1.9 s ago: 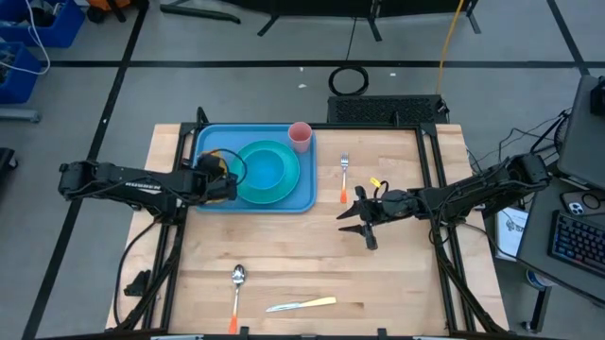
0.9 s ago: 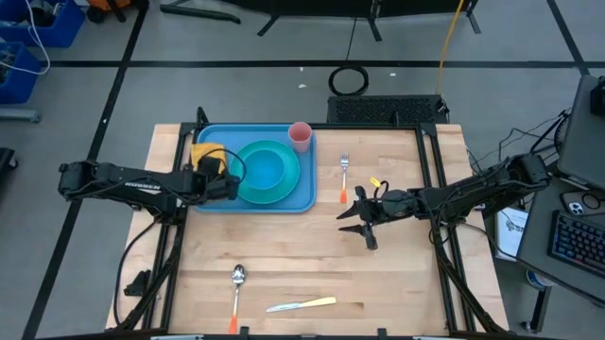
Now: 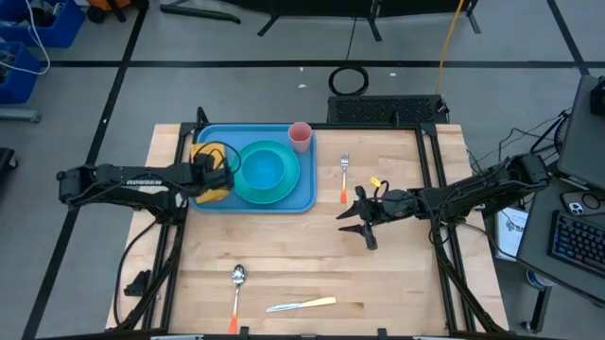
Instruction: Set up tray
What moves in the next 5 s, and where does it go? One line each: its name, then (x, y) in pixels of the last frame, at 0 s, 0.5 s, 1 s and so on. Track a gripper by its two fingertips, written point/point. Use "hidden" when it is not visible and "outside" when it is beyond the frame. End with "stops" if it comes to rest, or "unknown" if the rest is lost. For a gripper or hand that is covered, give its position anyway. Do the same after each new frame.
robot's left gripper: (210, 171)/(210, 171) (212, 166)/(212, 166) (217, 168)/(217, 168) (224, 166)/(224, 166) (222, 165)/(222, 166) (221, 162)/(221, 162) (218, 177)/(219, 177) (222, 187)/(222, 187) (221, 183)/(221, 183) (218, 183)/(218, 183) (219, 188)/(219, 188)

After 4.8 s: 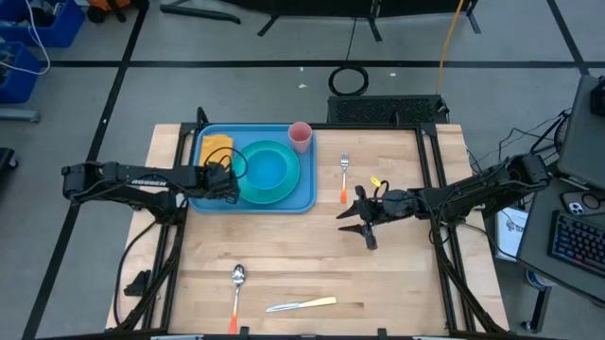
robot's left gripper: (219, 187)/(219, 187) (220, 192)/(220, 192) (225, 194)/(225, 194) (224, 192)/(226, 193) (224, 189)/(225, 189) (227, 186)/(229, 187) (236, 181)/(238, 182) (246, 200)/(247, 201) (255, 217)/(256, 218) (267, 232)/(267, 233) (257, 258)/(257, 258)
robot's right gripper: (337, 228)/(336, 219) (337, 228)/(336, 219) (337, 227)/(336, 217) (337, 227)/(336, 217) (337, 227)/(336, 218) (337, 227)/(336, 218) (337, 225)/(336, 216) (336, 225)/(335, 215) (340, 225)/(339, 216) (341, 221)/(340, 212) (340, 213)/(339, 204)

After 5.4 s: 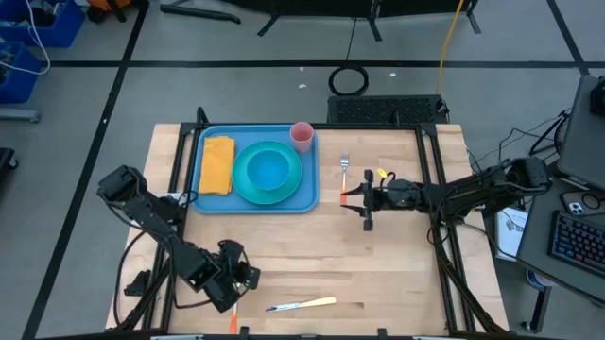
robot's left gripper: (252, 268)/(252, 268) (264, 261)/(264, 261) (279, 241)/(280, 241) (287, 229)/(288, 230) (279, 225)/(280, 226) (257, 227)/(258, 228) (257, 220)/(258, 221) stops
robot's right gripper: (340, 204)/(340, 195) (340, 203)/(340, 193) (340, 202)/(340, 193) (342, 197)/(344, 189) (343, 185)/(348, 179) (340, 177)/(345, 173) (342, 180)/(348, 175) (343, 175)/(351, 171) (342, 178)/(350, 174) stops

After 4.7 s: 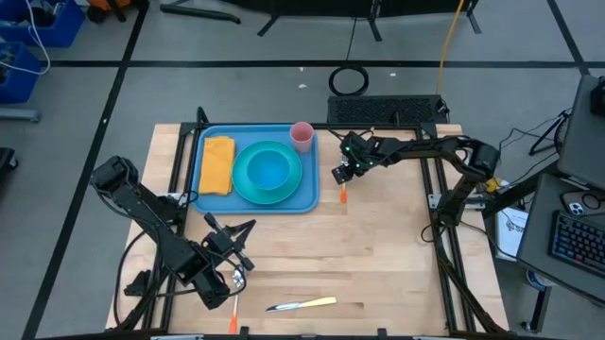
fork with orange handle: (344, 178) (344, 178) (345, 177) (347, 175) (344, 174) (334, 175) (319, 188) (316, 198) (321, 212) (323, 217) (322, 219)
robot's left gripper: (256, 219)/(257, 220) (256, 219)/(256, 220) (255, 219)/(256, 220) (255, 219)/(256, 220) (255, 219)/(256, 220) (256, 221)/(257, 222) (262, 216)/(263, 217) (271, 205)/(271, 206) (287, 207)/(294, 215) (304, 214)/(310, 222) (311, 215)/(317, 224)
robot's right gripper: (339, 176)/(347, 173) (339, 179)/(346, 175) (342, 177)/(345, 176) (343, 176)/(343, 176) (340, 174)/(340, 174) (329, 171)/(329, 171) (315, 183)/(315, 183) (313, 196)/(313, 196) (319, 215)/(319, 215) (317, 222)/(317, 222) (318, 221)/(318, 220)

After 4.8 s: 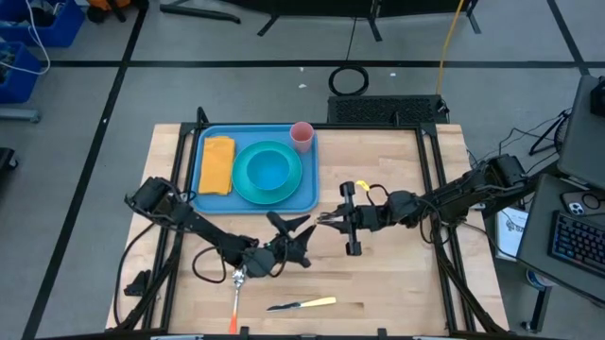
fork with orange handle: (322, 219) (322, 219) (322, 219) (324, 227) (323, 227) (292, 210) (267, 192) (245, 174) (230, 165) (216, 162) (212, 162)
robot's left gripper: (310, 215)/(316, 224) (312, 214)/(317, 223) (313, 213)/(319, 222) (314, 216)/(315, 217) (305, 212)/(306, 213) (290, 209)/(290, 209) (271, 205)/(271, 205) (250, 195)/(250, 195) (239, 192)/(239, 192) (226, 188)/(226, 188) (222, 187)/(222, 187)

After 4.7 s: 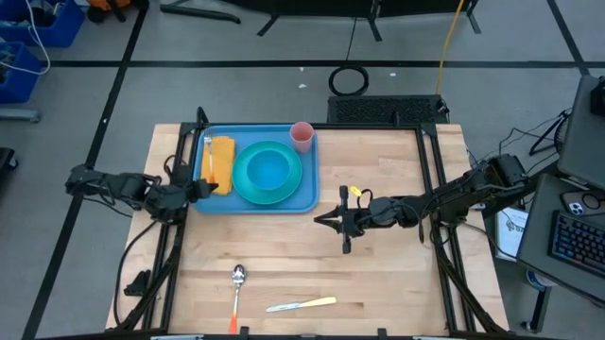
robot's left gripper: (219, 185)/(219, 185) (222, 191)/(223, 191) (218, 187)/(218, 187) (212, 187)/(213, 186) (208, 187)/(208, 187) (207, 187)/(207, 187) (207, 187)/(208, 187) (211, 183)/(212, 182) (210, 183)/(211, 183) (209, 182)/(210, 182) (206, 185)/(206, 185)

